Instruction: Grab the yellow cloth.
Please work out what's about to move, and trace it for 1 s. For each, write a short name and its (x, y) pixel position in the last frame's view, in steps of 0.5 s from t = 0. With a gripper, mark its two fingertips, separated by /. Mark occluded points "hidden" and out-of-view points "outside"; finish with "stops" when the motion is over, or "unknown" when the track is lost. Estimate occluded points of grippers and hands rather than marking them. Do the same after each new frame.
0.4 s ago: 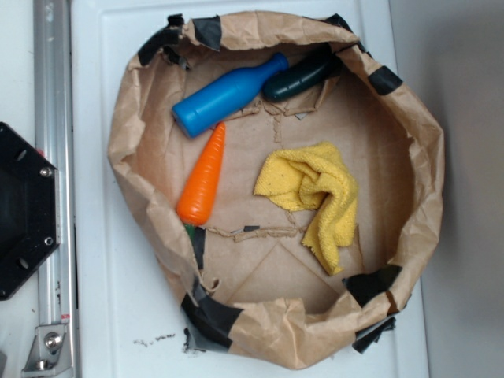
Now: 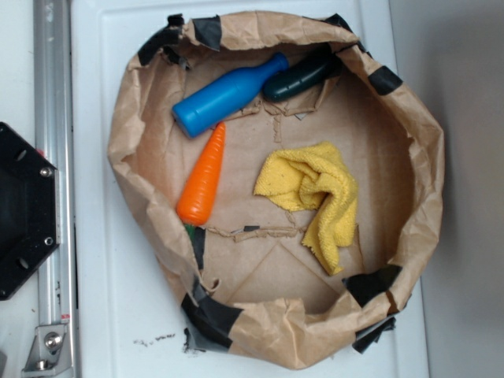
black robot gripper: outside (235, 230)/(252, 82) (295, 214)/(307, 110)

